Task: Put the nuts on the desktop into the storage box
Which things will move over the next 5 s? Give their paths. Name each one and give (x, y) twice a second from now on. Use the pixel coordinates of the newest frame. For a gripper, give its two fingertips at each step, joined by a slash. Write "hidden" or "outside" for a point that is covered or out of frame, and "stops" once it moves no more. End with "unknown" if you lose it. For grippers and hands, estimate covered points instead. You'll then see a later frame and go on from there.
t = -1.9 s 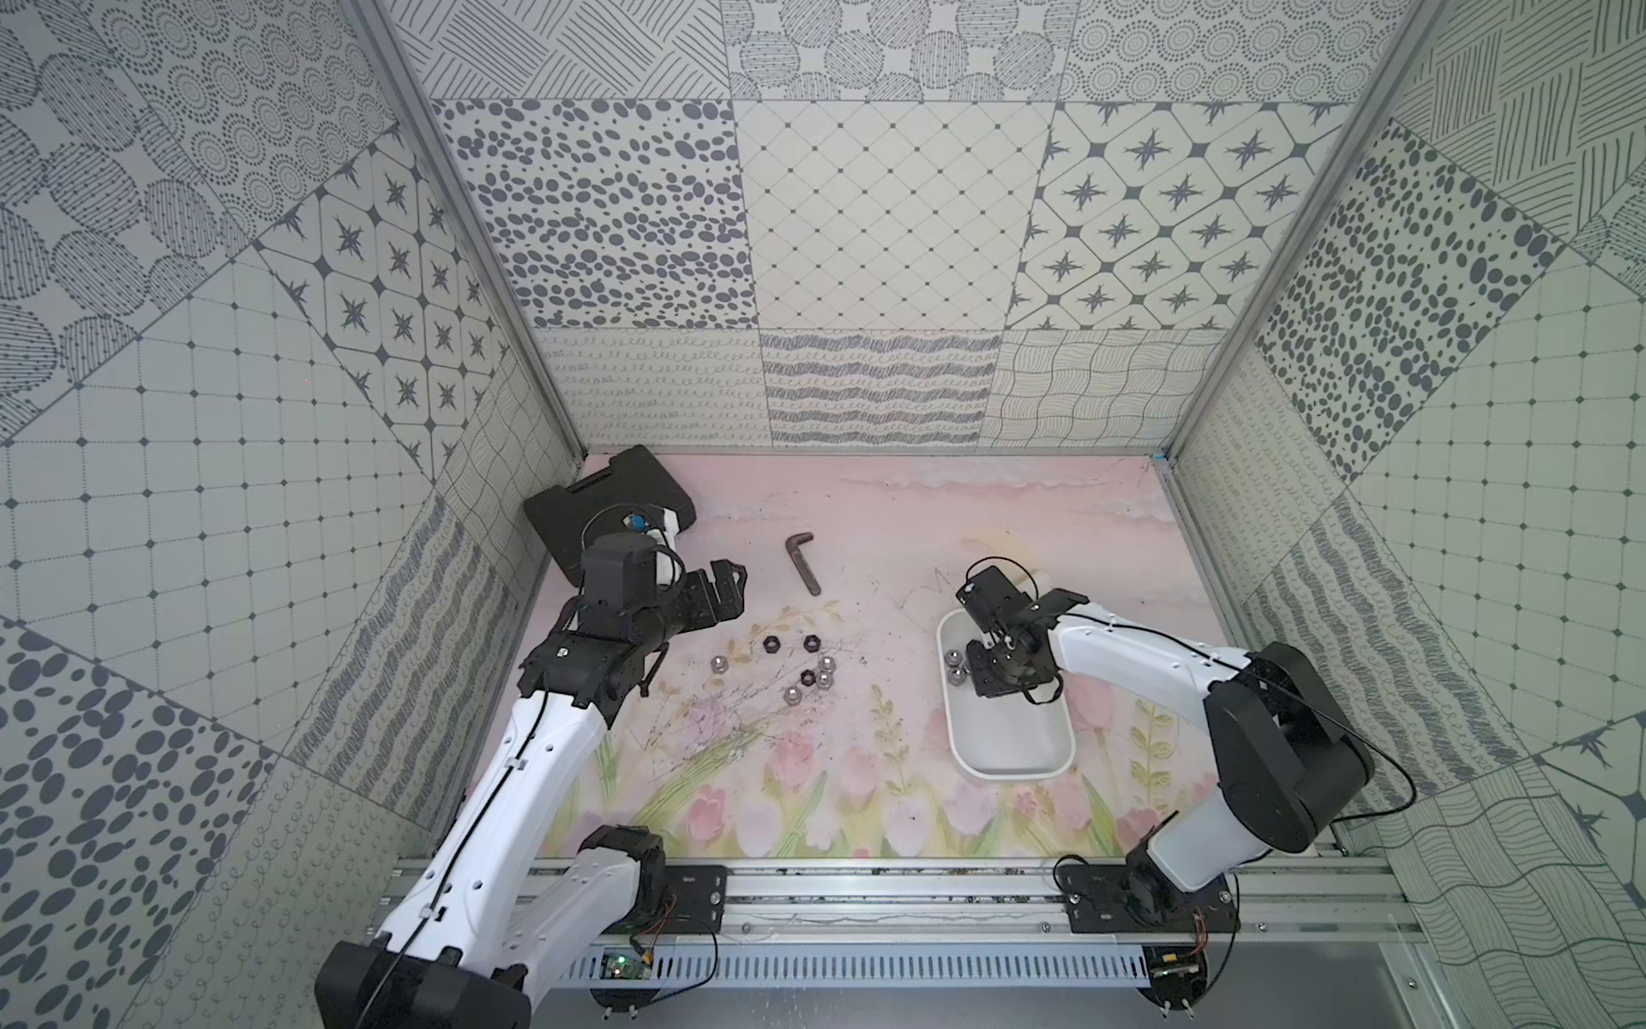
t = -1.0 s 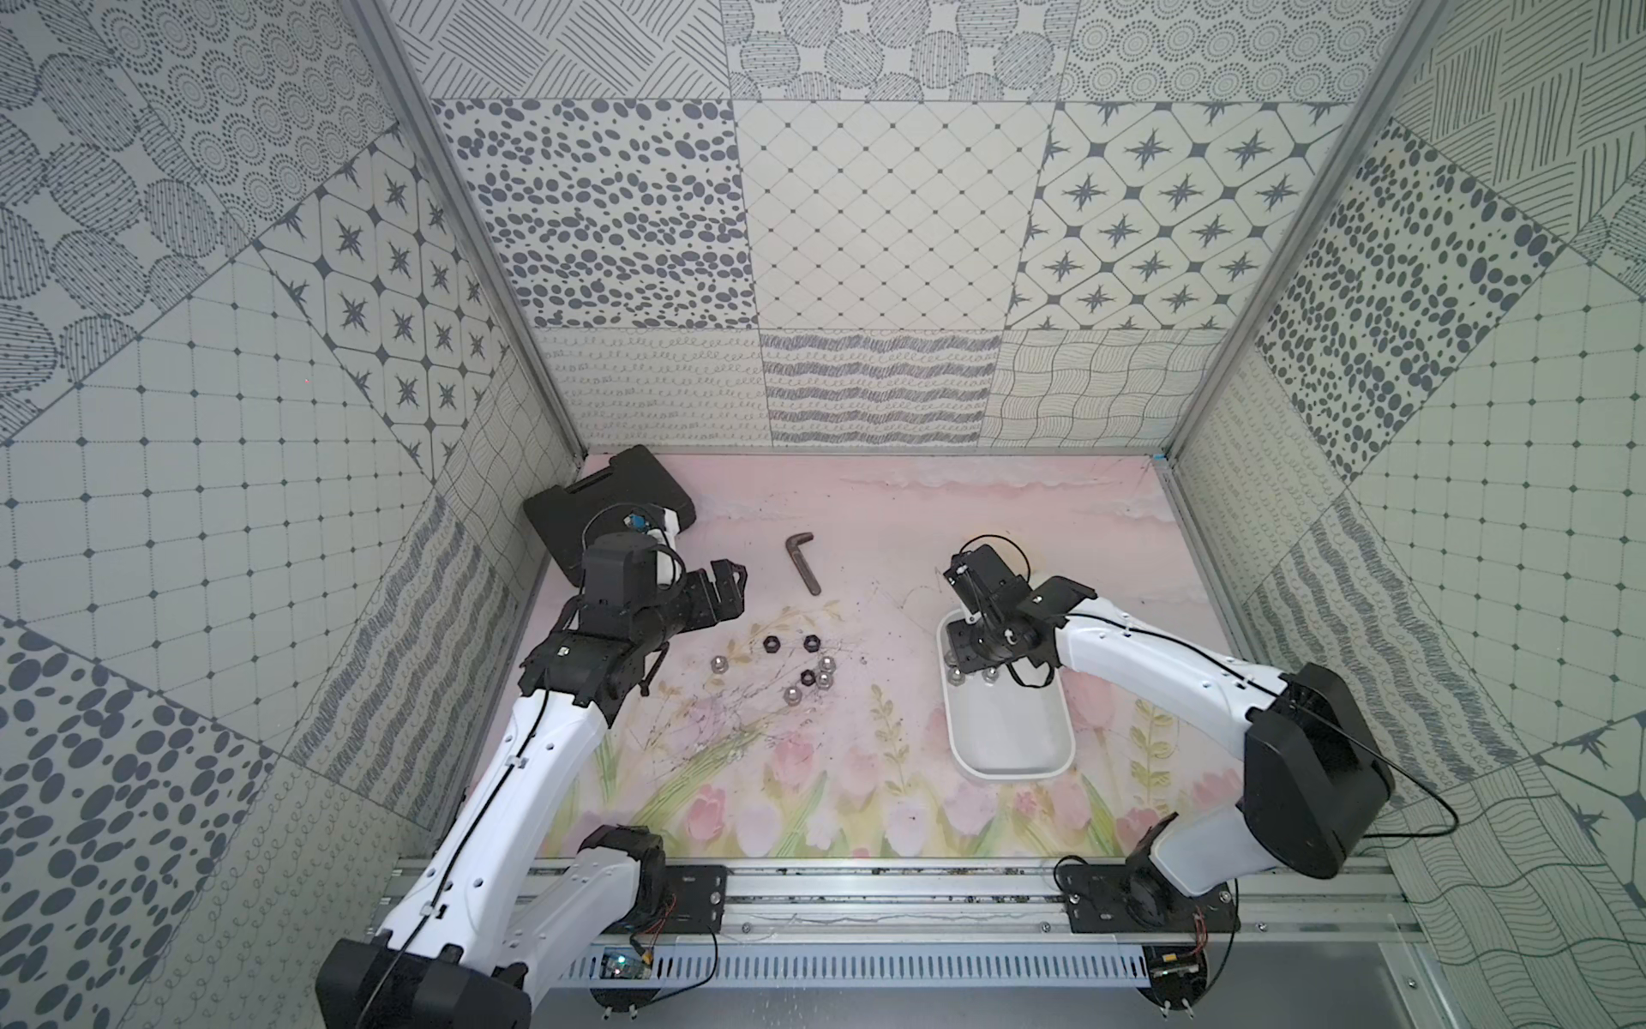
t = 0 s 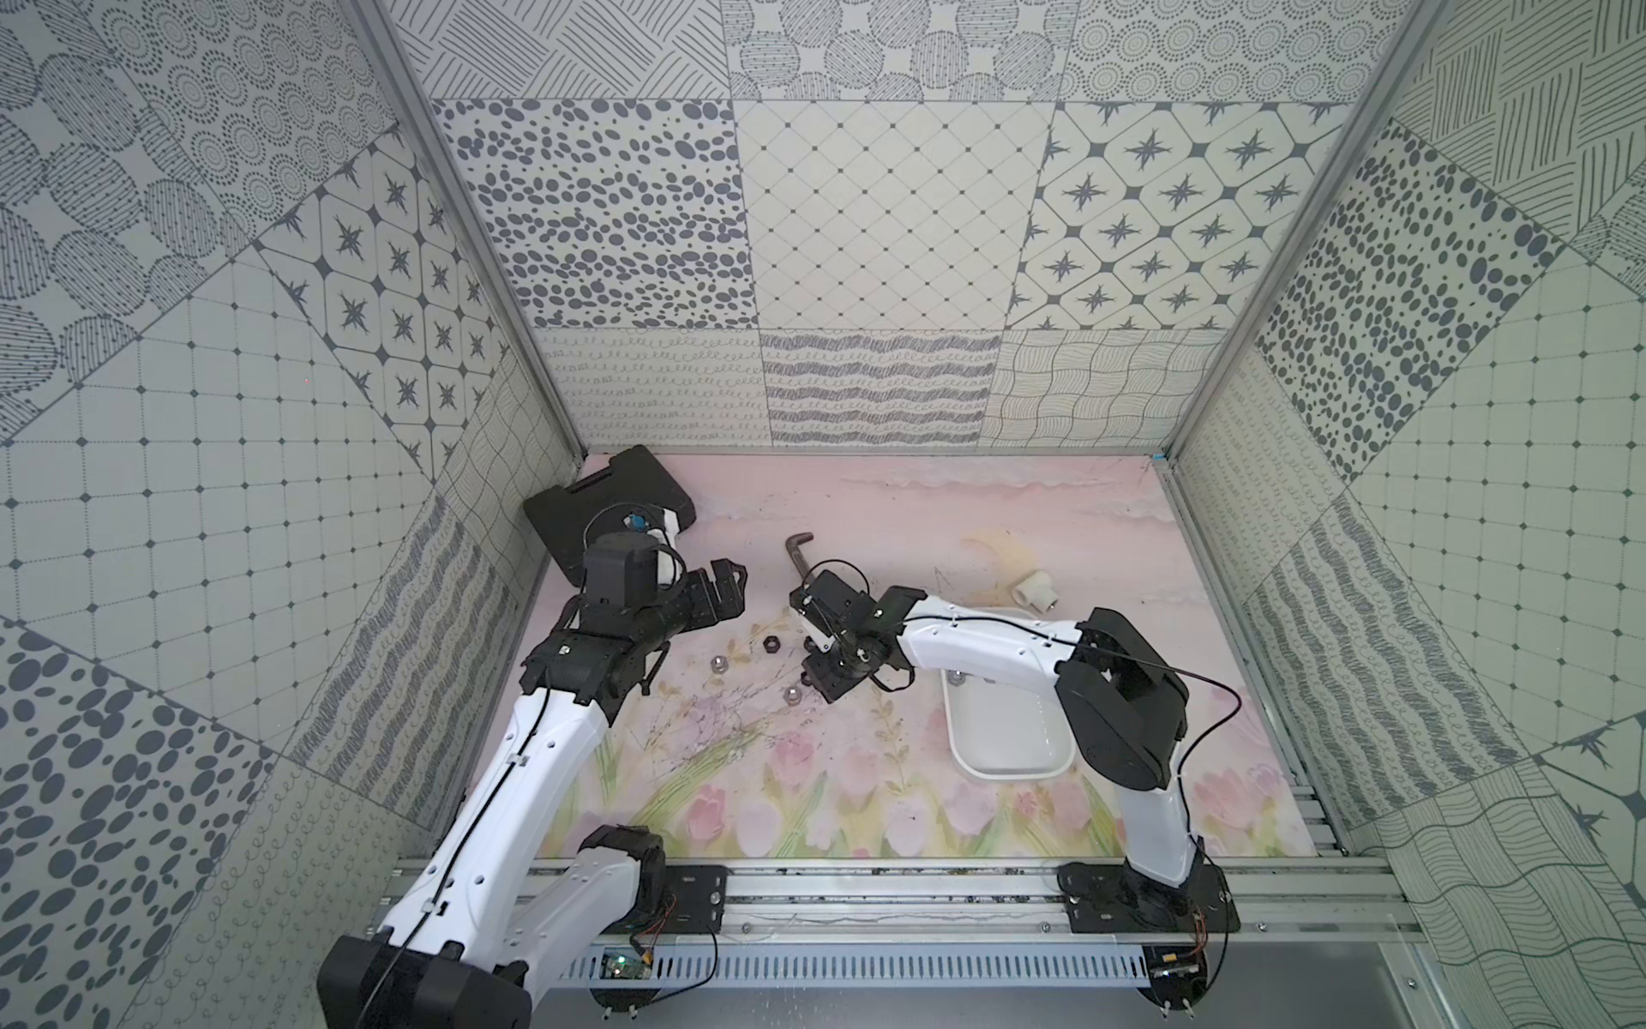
right gripper: (831, 692)/(818, 669) (828, 692)/(818, 671) (826, 690)/(816, 674) (836, 687)/(826, 671) (916, 652)/(908, 634) (995, 679)/(990, 661) (980, 697)/(975, 679) (970, 692)/(962, 669) (916, 686)/(905, 663) (844, 681)/(831, 658) (831, 677)/(818, 653)

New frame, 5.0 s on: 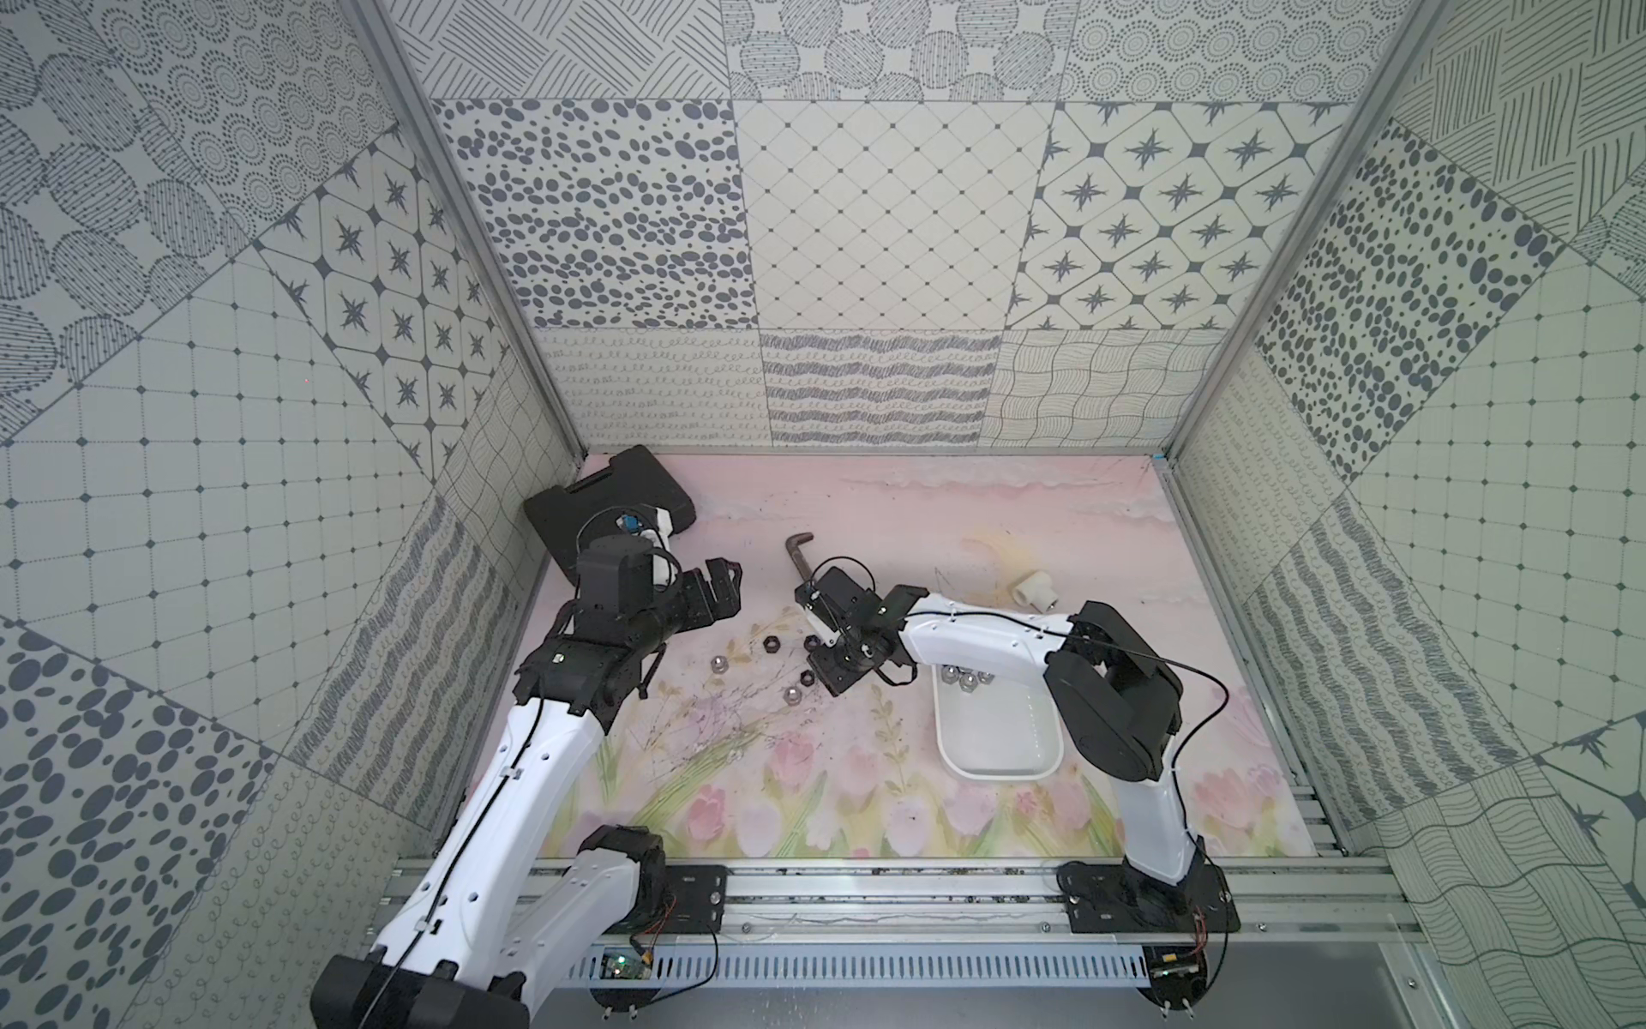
right gripper: (831, 677)/(818, 653) (826, 677)/(815, 653) (826, 671)/(815, 656) (826, 671)/(815, 656) (824, 671)/(813, 656) (835, 676)/(825, 660) (917, 662)/(909, 644) (970, 704)/(962, 686) (958, 700)/(950, 681) (952, 688)/(942, 666) (859, 689)/(846, 669)

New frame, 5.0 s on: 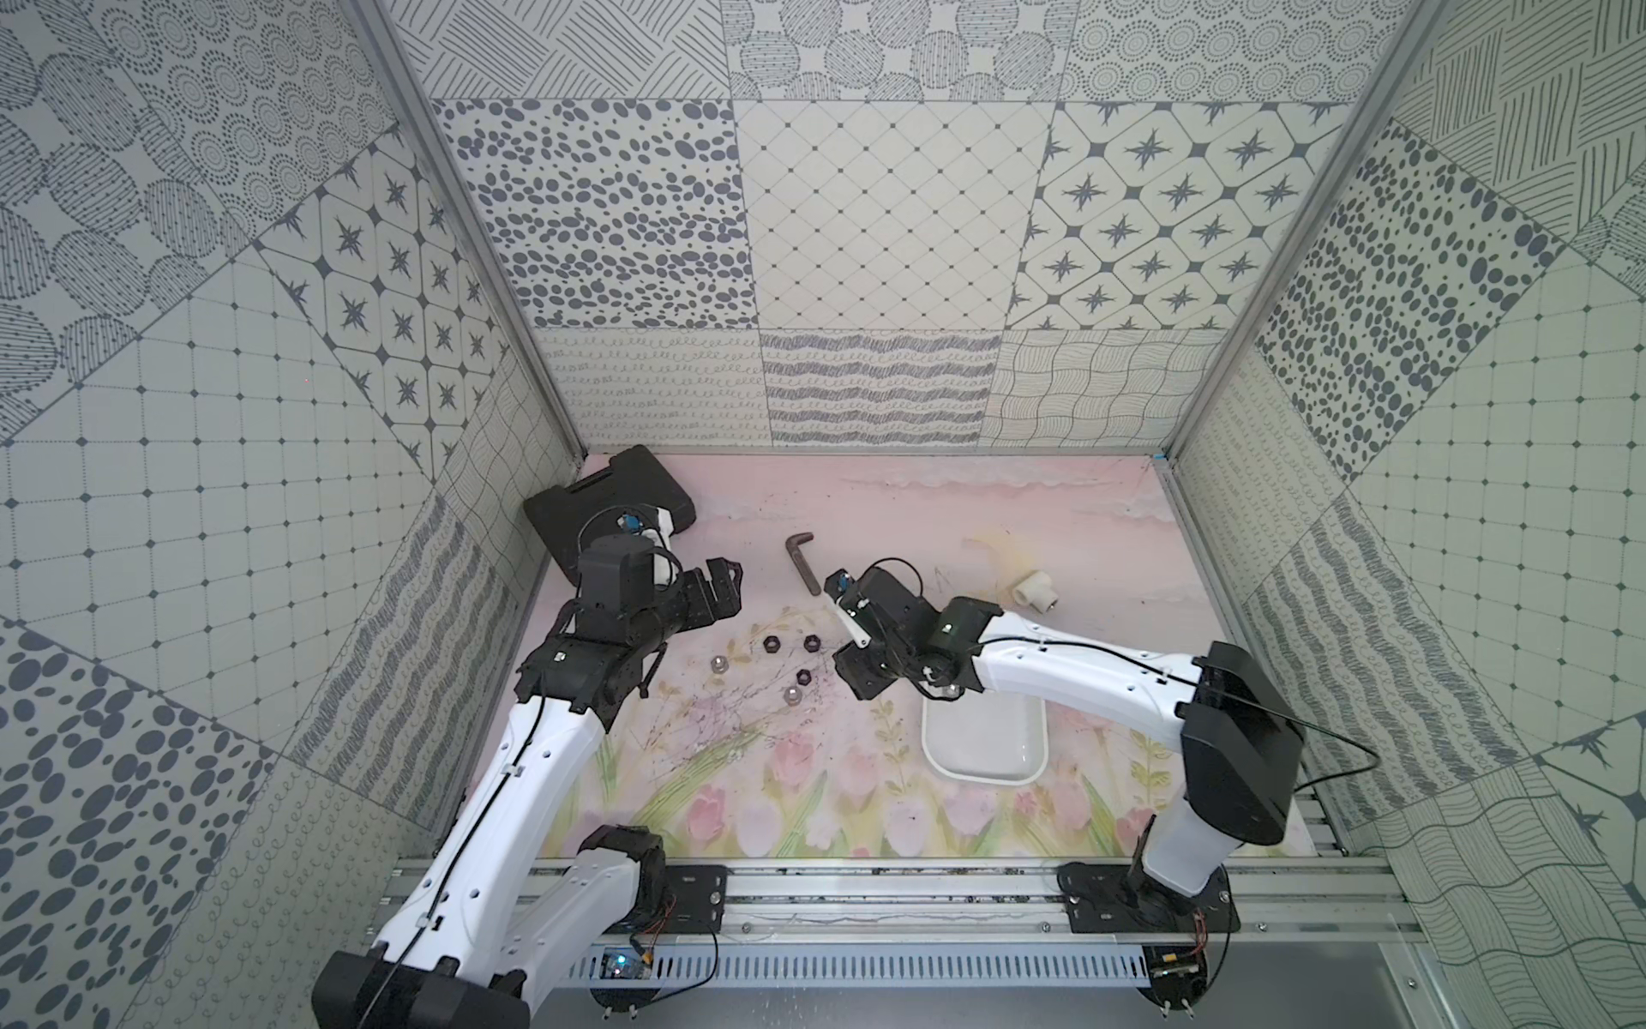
silver nut: (792, 695) hidden hidden hidden hidden hidden hidden hidden hidden (972, 695) (972, 695)
right gripper: (859, 689)/(846, 669) (805, 710)/(789, 689) (795, 705)/(784, 687) (795, 705)/(784, 689) (826, 705)/(815, 689) (938, 669)/(929, 651) (975, 707)/(969, 689) (971, 701)/(965, 682) (948, 690)/(939, 667) (871, 673)/(858, 650) (825, 683)/(812, 660)

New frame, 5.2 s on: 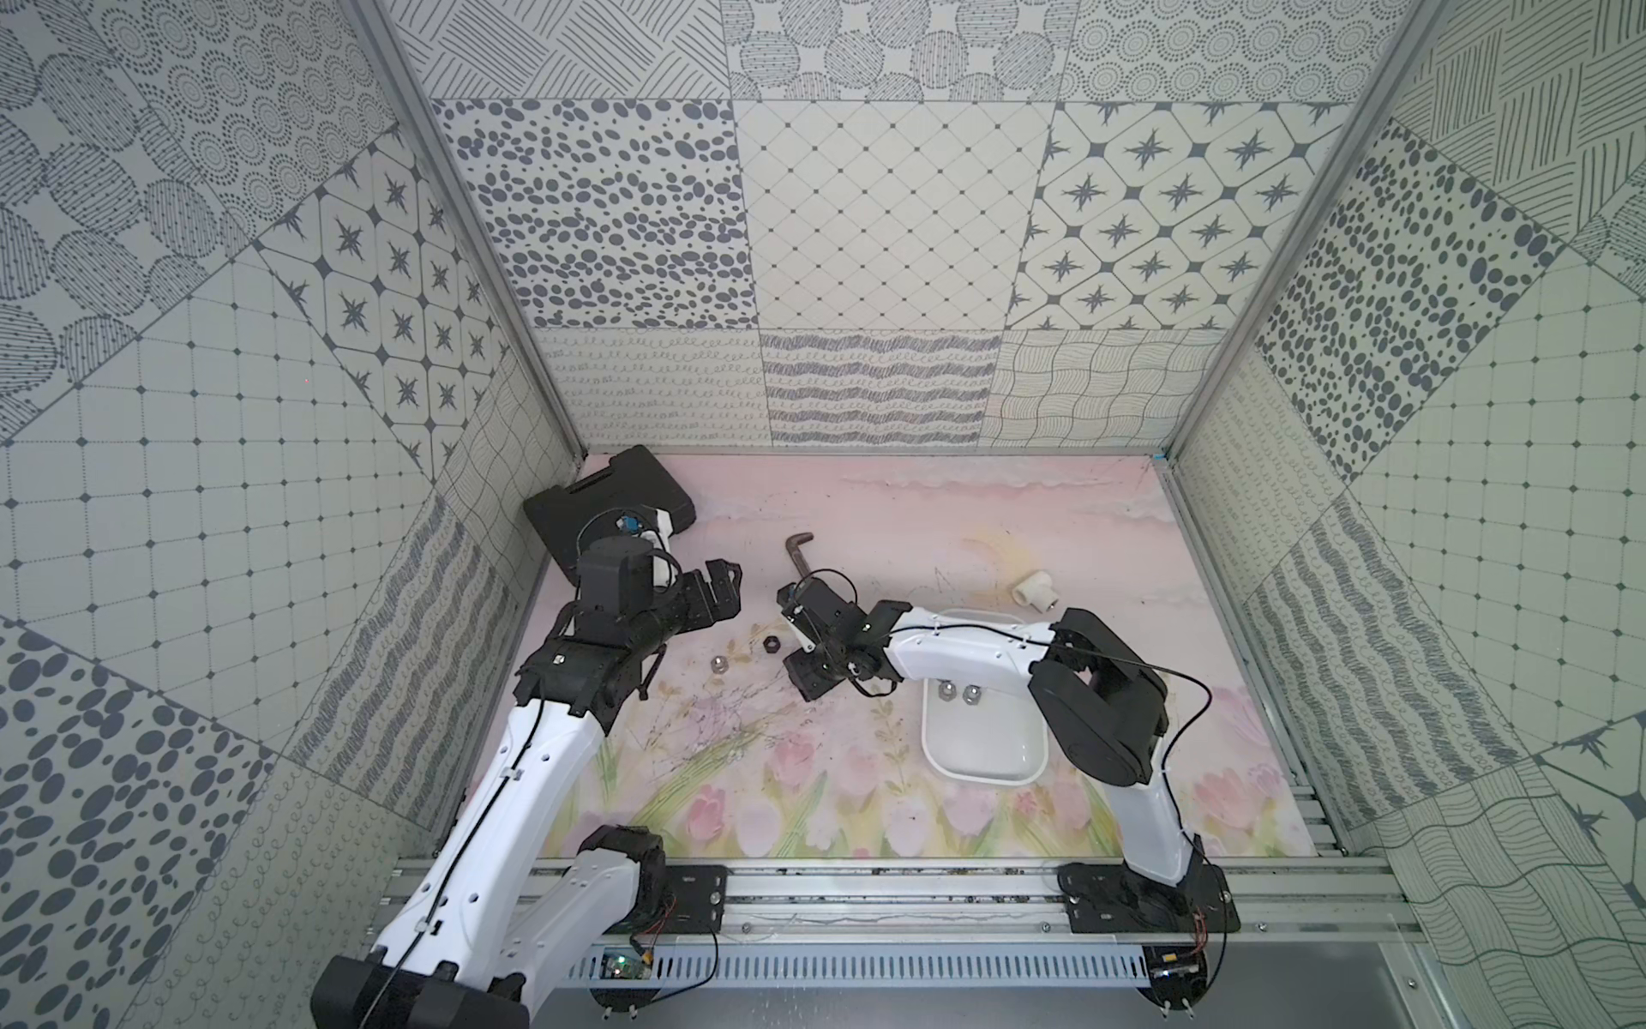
right gripper: (810, 687)/(797, 664) (805, 684)/(795, 666) (803, 684)/(792, 669) (866, 682)/(858, 665) (971, 678)/(966, 660) (992, 719)/(986, 700) (982, 706)/(975, 686) (920, 682)/(910, 661) (845, 658)/(832, 635) (818, 656)/(805, 633) (815, 653)/(802, 636)

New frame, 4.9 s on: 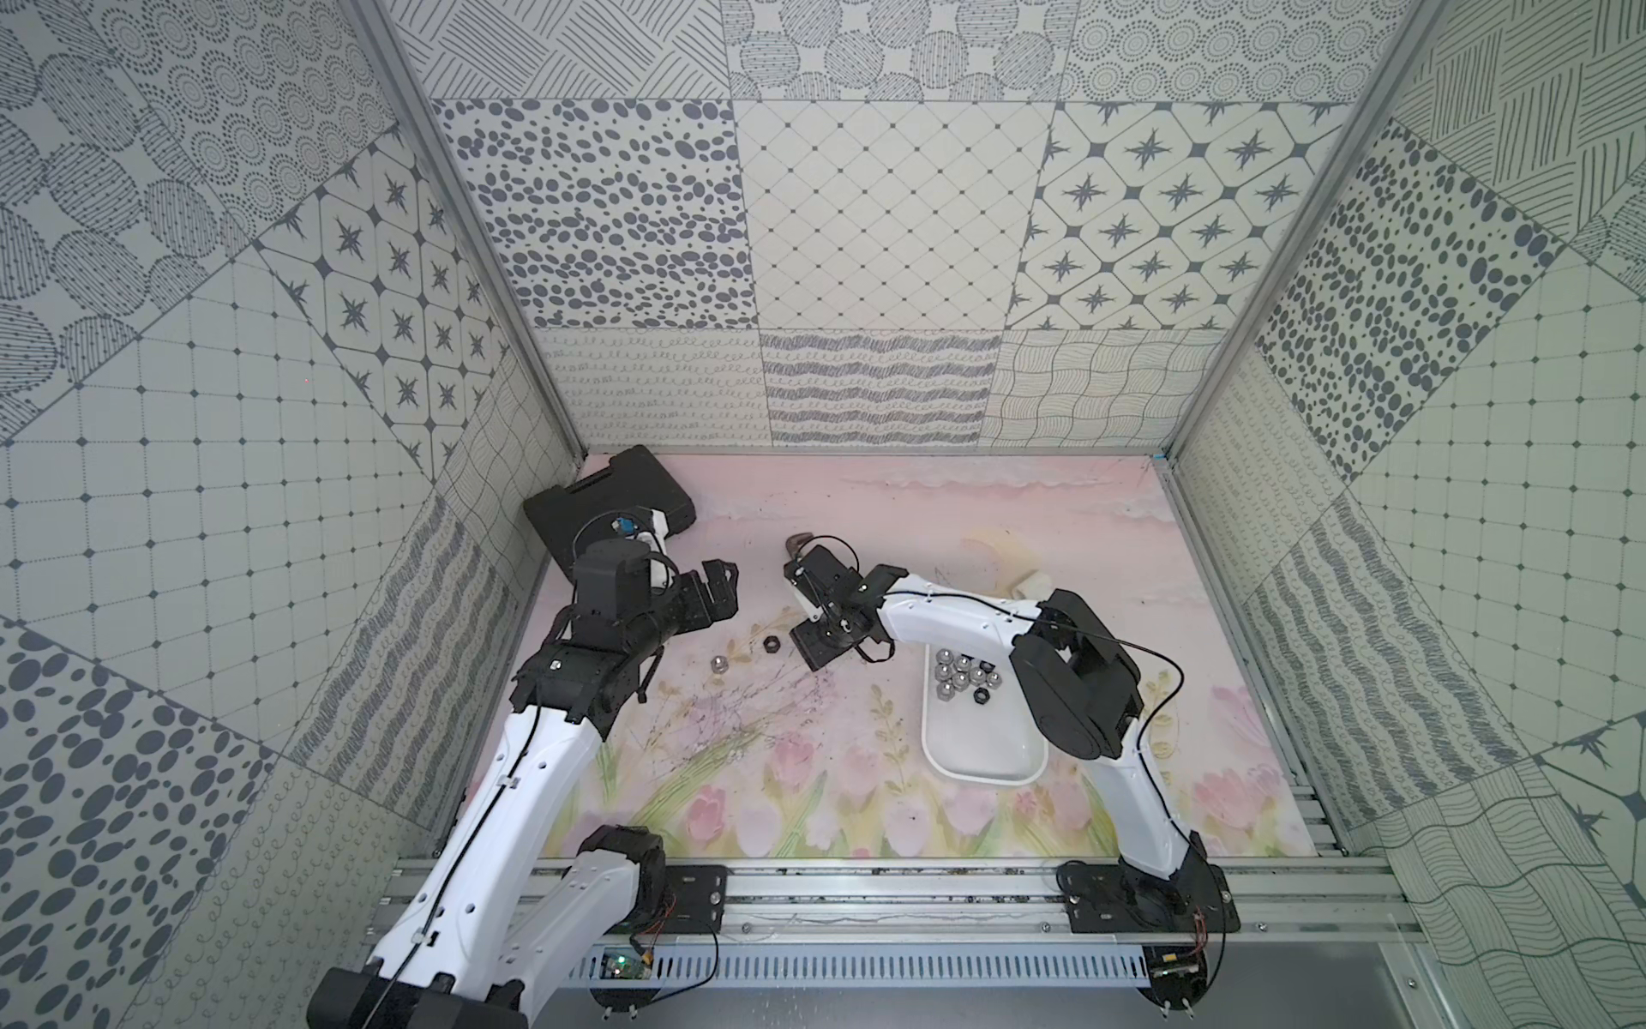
right gripper: (815, 653)/(802, 635) (813, 653)/(802, 638) (815, 653)/(805, 638) (910, 653)/(903, 635) (974, 703)/(968, 685) (966, 708)/(958, 689) (946, 696)/(935, 672) (867, 668)/(854, 644) (792, 662)/(779, 638) (774, 655)/(762, 636) (778, 658)/(768, 642)

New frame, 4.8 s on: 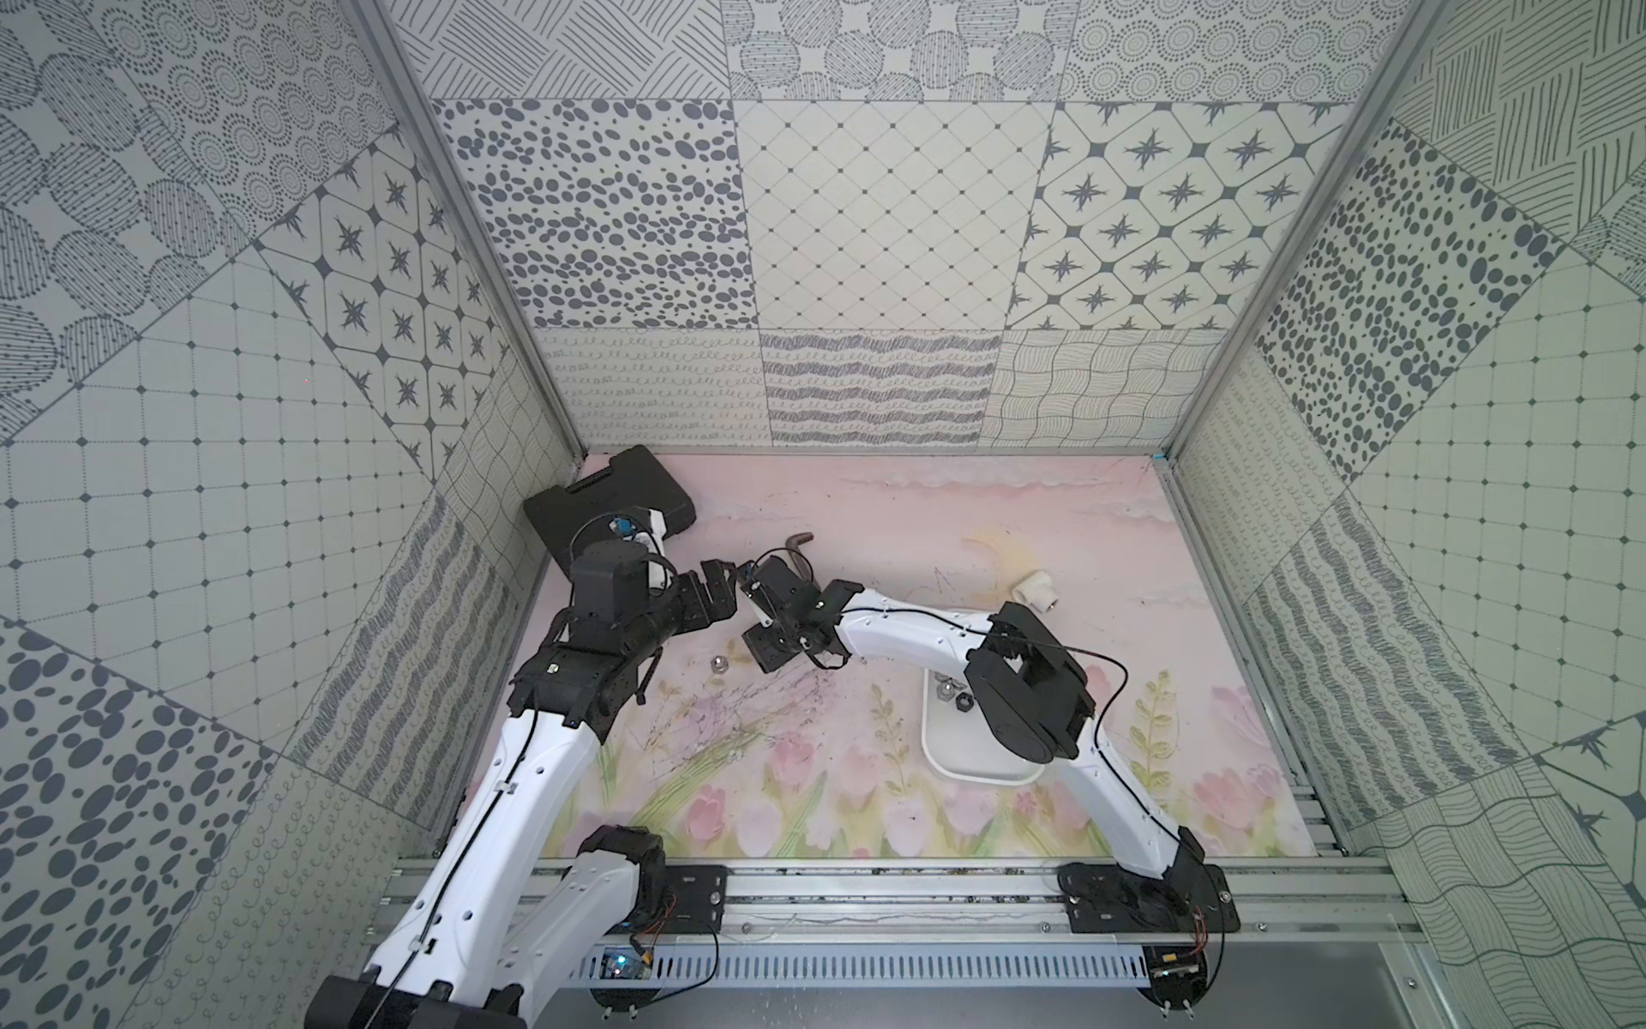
right gripper: (774, 653)/(764, 638) (785, 664)/(775, 649) (865, 654)/(857, 636) (959, 704)/(951, 686) (966, 721)/(958, 703) (952, 724)/(943, 703) (937, 701)/(927, 678) (844, 677)/(831, 653) (736, 700)/(720, 679) (720, 684)/(705, 664) (725, 682)/(712, 666)

